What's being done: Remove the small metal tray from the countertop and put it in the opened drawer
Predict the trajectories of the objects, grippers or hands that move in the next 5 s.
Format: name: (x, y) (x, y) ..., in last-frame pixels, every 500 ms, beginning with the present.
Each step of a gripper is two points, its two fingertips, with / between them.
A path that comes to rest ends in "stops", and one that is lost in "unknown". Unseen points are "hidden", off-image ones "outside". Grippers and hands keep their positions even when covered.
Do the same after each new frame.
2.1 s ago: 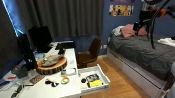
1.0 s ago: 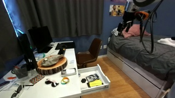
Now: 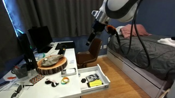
gripper: (90, 40)/(87, 45) (81, 47)/(81, 52) (81, 46)/(80, 51) (78, 47)/(79, 53) (73, 51)/(76, 56) (74, 56)/(76, 61) (73, 61)/(74, 66) (72, 62)/(73, 67) (73, 62)/(73, 67) (72, 64)/(72, 69) (71, 65)/(71, 67)

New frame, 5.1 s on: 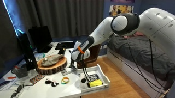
small metal tray: (69, 71) (67, 70) (68, 69) (73, 69) (83, 71) (92, 71) (95, 70) (94, 71) (91, 71) (90, 71) (89, 72)
gripper: (71, 66)/(70, 67) (70, 67)/(70, 67) (72, 65)/(72, 65) (76, 66)/(76, 66) (86, 68)/(86, 68) (96, 68)/(96, 68) (96, 66)/(96, 66) (95, 67)/(95, 68) (93, 67)/(93, 67) (91, 66)/(91, 67) (90, 67)/(90, 67)

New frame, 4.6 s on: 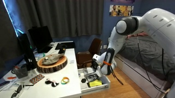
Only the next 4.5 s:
small metal tray: (89, 71) (89, 72) (89, 73) (90, 73) (91, 73) stops
gripper: (91, 67)/(91, 67) (90, 67)/(90, 68) (90, 68)/(90, 68) (91, 69)/(91, 70) (93, 70)/(93, 70) (94, 70)/(95, 72) (94, 67)/(96, 72) (92, 59)/(93, 65) (87, 57)/(88, 61) (84, 54)/(83, 57)

